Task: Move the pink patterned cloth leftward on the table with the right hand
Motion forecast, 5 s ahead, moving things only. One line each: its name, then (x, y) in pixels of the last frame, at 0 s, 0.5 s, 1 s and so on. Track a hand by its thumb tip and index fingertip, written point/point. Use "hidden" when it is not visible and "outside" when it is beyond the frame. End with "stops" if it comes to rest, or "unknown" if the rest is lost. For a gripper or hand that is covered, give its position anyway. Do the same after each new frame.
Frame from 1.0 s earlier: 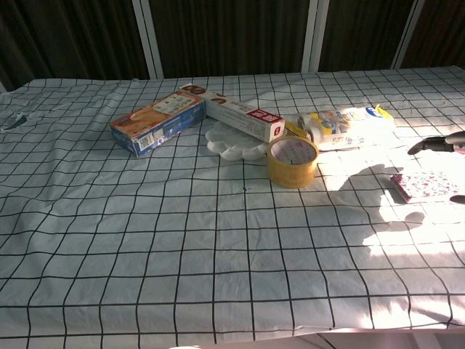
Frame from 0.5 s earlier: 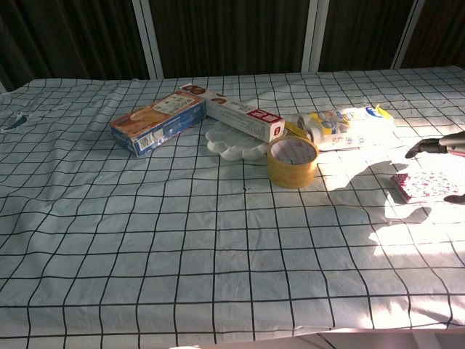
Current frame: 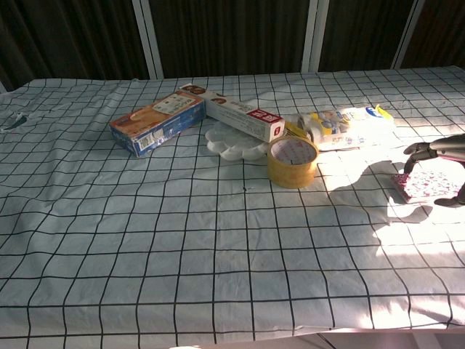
pink patterned cloth: (425, 185) (426, 185) (424, 185) (410, 192) (375, 233) stops
pink patterned cloth: (426, 187) (426, 187) (426, 187) (426, 187) hidden (426, 187) (426, 187) (426, 187) (428, 187) (438, 189) (461, 228)
right robot hand: (434, 202)/(405, 173) (437, 198)/(411, 173) (433, 196)/(409, 172) (420, 202)/(391, 173) (396, 244)/(354, 207) (433, 204)/(387, 153) (455, 201)/(421, 165) (439, 203)/(409, 173) (435, 200)/(411, 174) (445, 202)/(420, 175) (464, 236)/(445, 202)

